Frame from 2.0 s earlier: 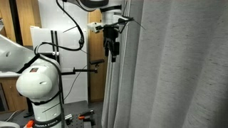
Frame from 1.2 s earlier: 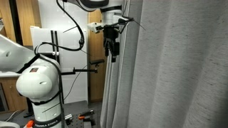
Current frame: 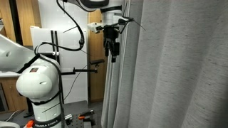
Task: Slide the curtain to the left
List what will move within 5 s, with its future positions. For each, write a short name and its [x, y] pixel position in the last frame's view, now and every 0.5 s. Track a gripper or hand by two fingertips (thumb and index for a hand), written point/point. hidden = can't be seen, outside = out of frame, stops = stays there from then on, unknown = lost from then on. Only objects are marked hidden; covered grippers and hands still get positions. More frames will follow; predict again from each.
gripper: [113, 62]/[107, 56] [118, 63]/[112, 57] [138, 66]/[130, 59] [157, 67]/[147, 60] [182, 62]/[167, 57] [193, 57]/[174, 54] [212, 47]/[188, 45] [227, 43]/[200, 44] outside/[207, 43] outside/[224, 34] outside

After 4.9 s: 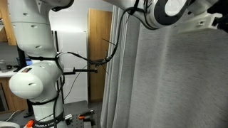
gripper: outside outside outside outside outside outside [200, 37]/[199, 37] [167, 34]/[166, 34] [147, 34]/[147, 34] [134, 32]/[134, 32] [125, 31]/[125, 31]

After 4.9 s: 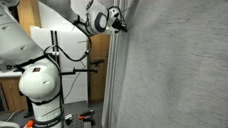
gripper: [126, 31]/[126, 31] [123, 31]/[123, 31] [123, 31]/[123, 31] [112, 52]/[109, 52] [105, 62]/[99, 62] [108, 62]/[101, 62] [110, 65]/[101, 64] [121, 65]/[112, 62] [145, 65]/[135, 61] [177, 61]/[164, 57] [213, 57]/[195, 53]

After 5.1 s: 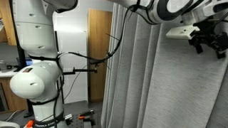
grey curtain: [167, 65] [167, 65] [167, 65] [167, 65] [167, 65] [167, 65] [167, 65] [167, 65] [167, 65] [167, 65] [157, 63]
gripper: [221, 58]/[202, 53] outside/[217, 57] outside/[224, 56] outside/[211, 66] outside/[202, 72] outside/[214, 61] outside outside outside outside [188, 39]/[188, 39]

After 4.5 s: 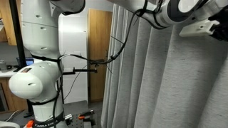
grey curtain: [167, 65] [157, 64] [147, 62] [135, 62] [131, 63] [127, 63] [127, 64] [125, 64] [128, 64] [131, 63] [134, 63]
human hand: outside outside outside outside outside [1, 119]/[8, 118] [4, 113]/[10, 120] [2, 126]/[9, 126] outside outside outside
gripper: outside [191, 39]/[191, 39] [164, 39]/[164, 39] [144, 37]/[144, 37] [135, 36]/[135, 36] [132, 35]/[132, 35] [129, 34]/[129, 34] [128, 34]/[128, 34] [131, 35]/[131, 35] [136, 38]/[135, 38] [143, 41]/[142, 41]

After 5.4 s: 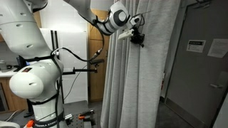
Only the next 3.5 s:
grey curtain: [136, 63] [139, 63] [141, 63] [144, 64] [141, 63] stops
gripper: [143, 46]/[143, 46] [134, 61]/[129, 61] [137, 61]/[128, 60] [140, 60]/[132, 59] [140, 60]/[132, 58] [135, 62]/[127, 60] [134, 63]/[126, 60] [134, 63]/[126, 60]

